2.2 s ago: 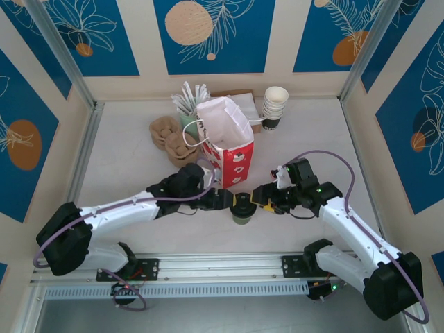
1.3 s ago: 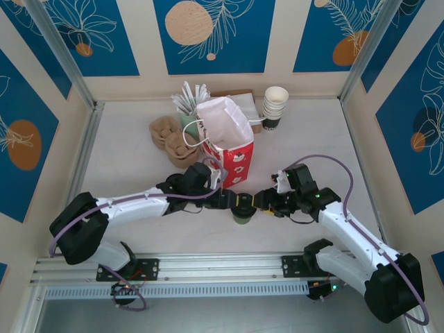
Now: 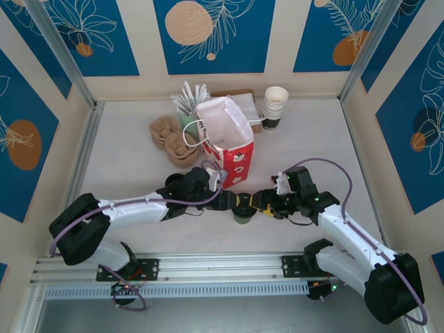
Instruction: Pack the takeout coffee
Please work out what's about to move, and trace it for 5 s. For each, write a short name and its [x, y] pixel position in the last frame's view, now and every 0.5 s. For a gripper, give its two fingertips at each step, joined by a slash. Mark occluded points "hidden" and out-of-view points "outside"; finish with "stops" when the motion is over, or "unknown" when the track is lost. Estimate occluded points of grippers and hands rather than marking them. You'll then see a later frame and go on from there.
green coffee cup with black lid: [243, 209] [242, 209] [240, 210] [234, 211] [223, 210] [219, 210] stops
brown pulp cup carrier: [174, 140] [174, 140] [174, 140] [174, 140] [174, 140] [174, 140] [174, 140] [174, 140] [175, 138] [173, 128] [158, 116]
robot's left gripper: [232, 202]/[239, 202] [231, 202]/[239, 202] [223, 198]/[235, 199] [202, 189]/[216, 190] [173, 187]/[189, 185] [164, 173]/[175, 168] [165, 155]/[174, 148] [164, 154]/[170, 148] [168, 149]/[172, 145] [170, 140]/[171, 139] [147, 125]/[147, 124]
robot's right gripper: [250, 204]/[260, 209] [250, 206]/[260, 212] [248, 208]/[257, 214] [242, 209]/[249, 214] [227, 208]/[235, 212] [225, 205]/[234, 209] [235, 193]/[246, 197] [246, 186]/[256, 190] [249, 184]/[258, 189] [251, 182]/[261, 187] [252, 175]/[261, 178]

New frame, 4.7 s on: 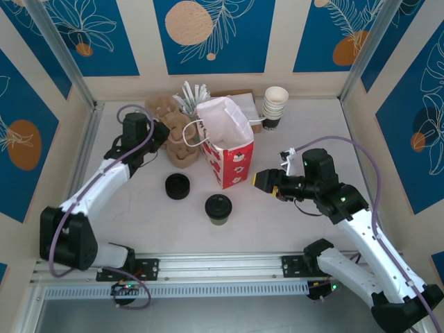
brown pulp cup carrier: [171, 120] [149, 113] [181, 126] [196, 132] [210, 133] [223, 128] [223, 134] [222, 139] [221, 144] [222, 144] [223, 139]
robot's left gripper: [165, 130]/[166, 129] [141, 129]/[142, 128] [168, 140]/[169, 140] [185, 149]/[186, 149] [189, 145]/[192, 145] [186, 126]/[196, 134] [206, 126]/[214, 145] [222, 140]/[226, 156] [223, 136]/[226, 152] [223, 140]/[224, 149] [224, 132]/[227, 140]
robot's right gripper: [252, 181]/[261, 185] [251, 168]/[258, 169] [231, 156]/[237, 154] [217, 156]/[222, 154] [218, 154]/[218, 154] [236, 147]/[236, 147] [238, 156]/[238, 156] [236, 158]/[236, 158] [235, 158]/[235, 158] [235, 156]/[235, 156] [255, 141]/[261, 143]

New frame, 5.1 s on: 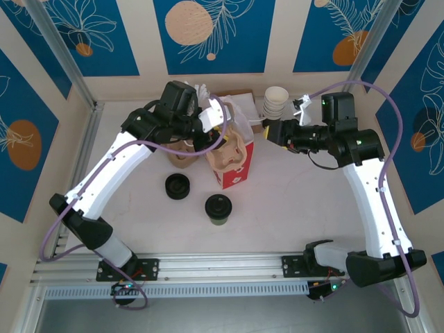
red paper bag: [226, 142] [226, 142] [226, 143] [225, 144] [239, 146] [249, 156] [257, 159] [257, 160] [260, 162] stops
brown pulp cup carrier: [223, 138] [219, 125] [220, 121] [221, 117] [225, 119] [242, 131] [248, 142] [248, 148] [250, 151] [253, 153] [255, 154]
robot's left gripper: [223, 130]/[226, 139] [212, 114]/[217, 119] [212, 106]/[217, 109] [214, 106]/[219, 110] [224, 112]/[227, 115] [244, 125]/[246, 129] [250, 137]/[252, 141] [250, 144]/[251, 148] [253, 147]/[255, 151] stops
robot's right gripper: [264, 135]/[270, 138] [254, 118]/[262, 120] [236, 109]/[246, 110] [238, 117]/[238, 117] [250, 120]/[250, 120] [264, 132]/[265, 132] [267, 135]/[267, 135] [268, 134]/[268, 134] [264, 136]/[264, 136] stops

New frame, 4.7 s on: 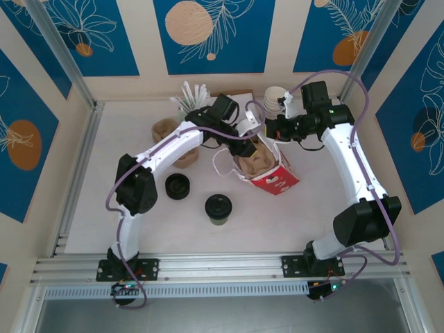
red paper bag: [264, 159] [263, 162] [265, 164] [270, 165] [270, 165] [269, 165] [269, 165] [269, 165] [267, 163] [266, 159] [264, 156]
brown pulp cup carrier: [255, 154] [255, 154] [260, 154] [267, 154] [269, 158] [268, 161] [268, 164] [268, 165] [267, 164] [265, 162] [264, 160]
robot's left gripper: [255, 149]/[257, 153] [253, 151]/[255, 154] [261, 154]/[263, 158] [268, 154]/[270, 159] [269, 158]/[271, 163] [269, 166]/[271, 171] [271, 167]/[272, 174] [269, 164]/[273, 179] [268, 159]/[273, 178] [271, 137]/[280, 156] [245, 106]/[261, 129]
robot's right gripper: [265, 134]/[265, 134] [266, 137]/[266, 137] [275, 140]/[275, 141] [285, 141]/[285, 141] [291, 142]/[291, 142] [291, 141]/[291, 141] [291, 141]/[291, 141] [291, 141]/[291, 141] [289, 138]/[289, 138] [289, 139]/[289, 139] [286, 141]/[287, 141]

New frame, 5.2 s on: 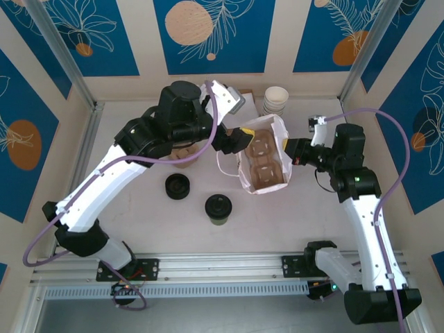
red paper bag: [264, 154] [264, 159] [268, 159] [275, 162] stops
brown pulp cup carrier: [264, 159] [259, 157] [273, 167] [268, 174] stops
robot's left gripper: [234, 110]/[252, 133] [227, 112]/[246, 134] [225, 112]/[245, 133] [221, 114]/[244, 136] [219, 119]/[242, 140] [207, 127]/[231, 146] [200, 146]/[224, 162] [195, 186]/[220, 201] [197, 200]/[223, 210] [203, 198]/[228, 206] [204, 199]/[229, 209]
robot's right gripper: [284, 141]/[285, 141] [285, 143]/[285, 143] [289, 148]/[290, 148] [298, 144]/[298, 144] [297, 144]/[301, 153] [311, 133]/[323, 145] [307, 132]/[319, 141] [298, 138]/[311, 146] stops

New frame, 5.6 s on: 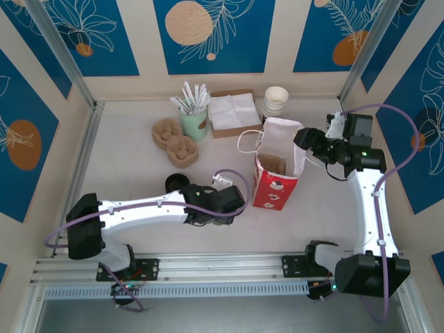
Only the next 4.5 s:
green coffee cup with black lid: [219, 210] [219, 210] [219, 210] [219, 210] [219, 210] [218, 208] [216, 200] [214, 192] [212, 185] [210, 171]
red paper bag: [278, 163] [278, 163] [278, 163] [278, 163] [278, 163] [278, 163] [277, 163] [276, 164] [273, 164] [248, 156]
brown pulp cup carrier: [270, 175] [270, 175] [270, 175] [270, 175] [270, 175] [270, 175] [270, 175] [269, 175] [268, 175] [249, 164]
robot's left gripper: [207, 201]/[228, 209] [210, 201]/[230, 208] [210, 202]/[230, 209] [211, 202]/[231, 209] [213, 203]/[230, 209] [210, 200]/[226, 207] [203, 180]/[220, 186] [200, 175]/[217, 180] [199, 173]/[217, 179] [194, 161]/[212, 168]
robot's right gripper: [296, 138]/[310, 146] [296, 138]/[310, 146] [296, 138]/[310, 146] [296, 139]/[310, 147] [298, 138]/[312, 147] [301, 124]/[316, 130] [290, 116]/[305, 113] [277, 127]/[287, 120] [273, 124]/[273, 124] [268, 119]/[268, 119]

